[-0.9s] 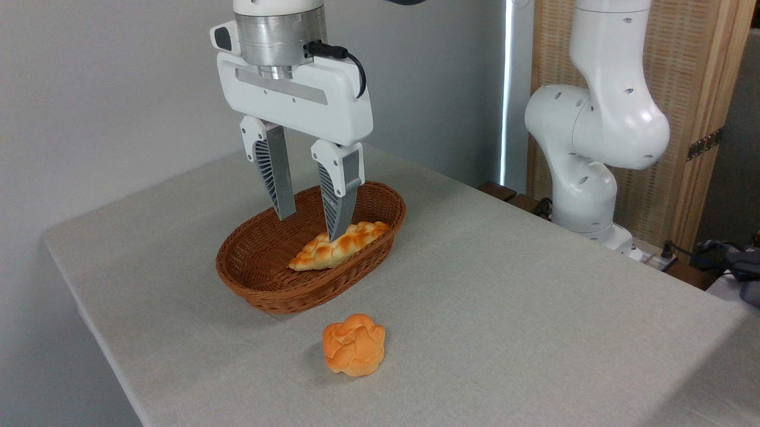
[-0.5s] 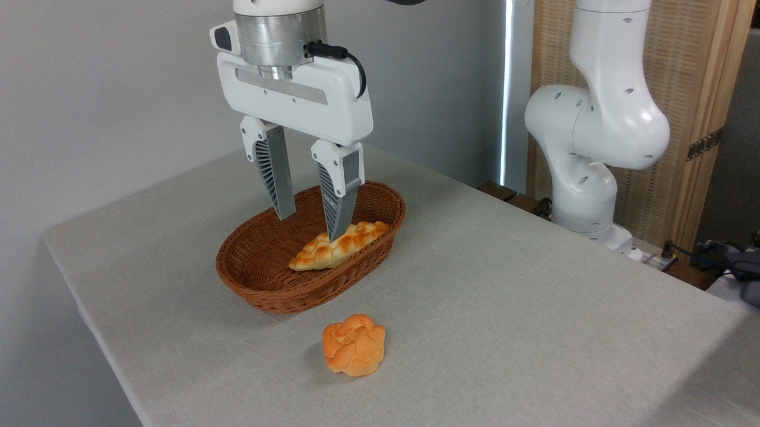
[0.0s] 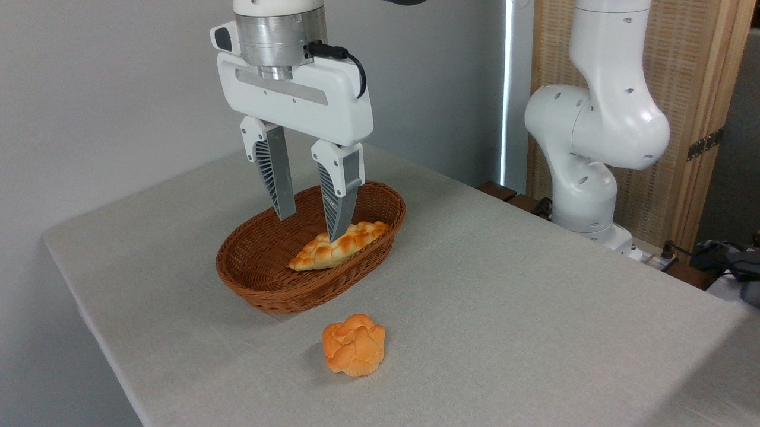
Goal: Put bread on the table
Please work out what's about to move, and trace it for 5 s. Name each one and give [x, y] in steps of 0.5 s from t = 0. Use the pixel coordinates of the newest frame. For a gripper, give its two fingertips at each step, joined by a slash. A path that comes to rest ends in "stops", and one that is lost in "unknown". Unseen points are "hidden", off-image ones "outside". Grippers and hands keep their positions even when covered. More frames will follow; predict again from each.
long golden braided bread: [340, 246] [340, 246] [340, 246] [340, 246] [339, 246] [338, 246] [337, 247] [331, 241] [322, 231] [313, 221] [329, 219]
robot gripper: [284, 219]/[331, 242] [283, 223]/[329, 246] [300, 226]/[340, 246] [317, 228]/[350, 247] [332, 231]/[358, 248] [333, 235]/[356, 251] [335, 239]/[355, 254] [331, 235]/[349, 249] [323, 225]/[340, 240] [315, 216]/[331, 230] [325, 213]/[351, 229]

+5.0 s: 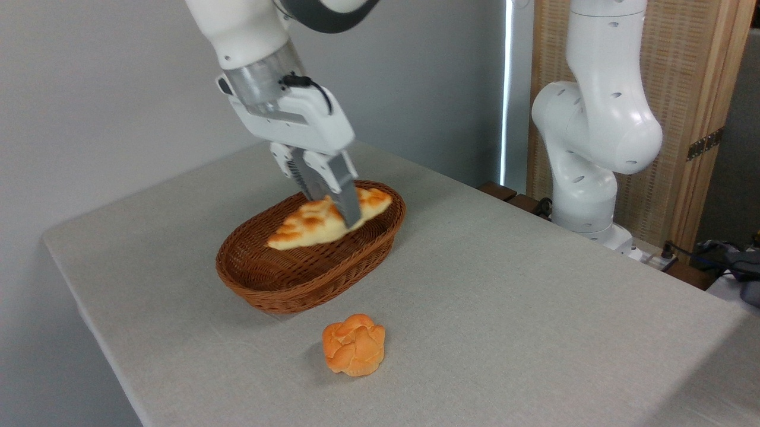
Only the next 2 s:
long golden braided bread: [329, 219] [394, 242] [416, 274] [438, 307] [460, 339]
robot gripper: [325, 213]/[351, 229] [387, 234]/[422, 247] [356, 226]/[391, 242] [325, 218]/[361, 236] [294, 210]/[330, 231]

